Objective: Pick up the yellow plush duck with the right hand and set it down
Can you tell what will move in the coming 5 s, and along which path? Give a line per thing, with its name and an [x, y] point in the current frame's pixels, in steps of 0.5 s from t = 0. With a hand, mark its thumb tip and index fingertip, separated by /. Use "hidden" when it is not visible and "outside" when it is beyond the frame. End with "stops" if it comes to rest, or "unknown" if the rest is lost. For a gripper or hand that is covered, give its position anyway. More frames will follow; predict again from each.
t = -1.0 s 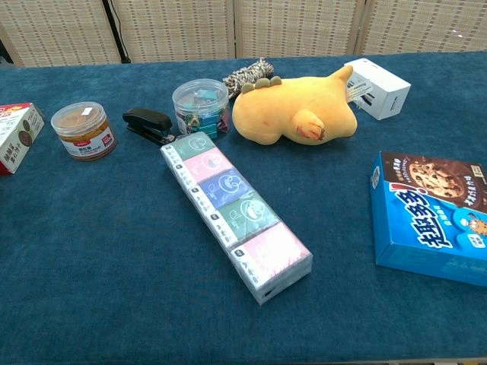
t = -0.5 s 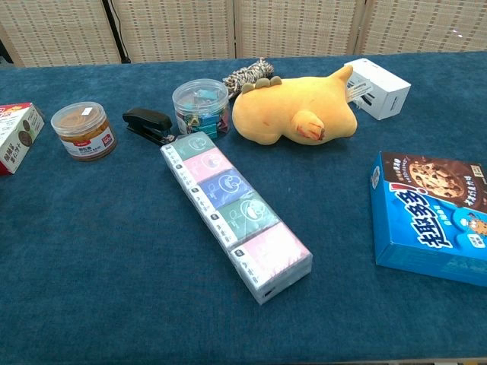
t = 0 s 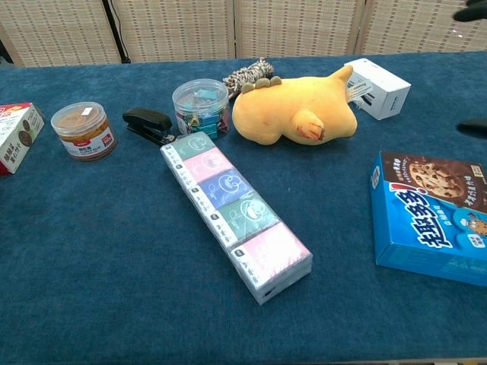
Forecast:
yellow plush duck: [294, 109] [294, 109] [294, 109] [294, 109] [294, 109] [294, 109] [298, 110] [309, 109] [318, 106] [305, 108] [296, 112]
right robot hand: [458, 127]/[454, 17] [318, 107]/[328, 26] [242, 139]/[253, 69] [228, 143]/[238, 79] [262, 130]/[275, 69] [240, 120]/[254, 57] [246, 135]/[259, 71] [267, 140]/[284, 75] [296, 137]/[319, 75] [299, 127]/[321, 68] [255, 131]/[272, 69]

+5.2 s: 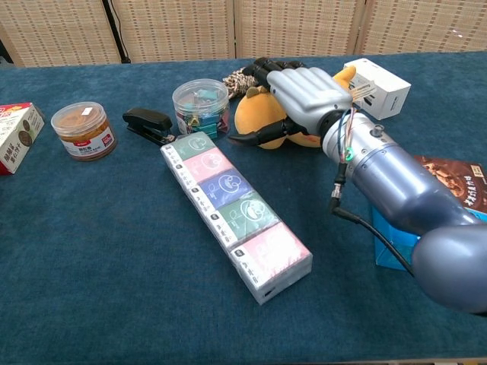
yellow plush duck: [296, 112] [304, 112] [319, 106] [328, 99] [317, 100] [295, 110] [298, 112] [315, 103] [314, 101] [296, 111] [294, 112]
right robot hand: [229, 138]/[243, 72] [254, 148]/[267, 78] [284, 135]/[304, 70] [303, 125]/[328, 63] [308, 115]/[334, 56] [294, 121]/[316, 61] [268, 144]/[285, 79] [298, 141]/[321, 78] [310, 127]/[334, 64] [321, 104]/[342, 34] [343, 86]/[361, 5]

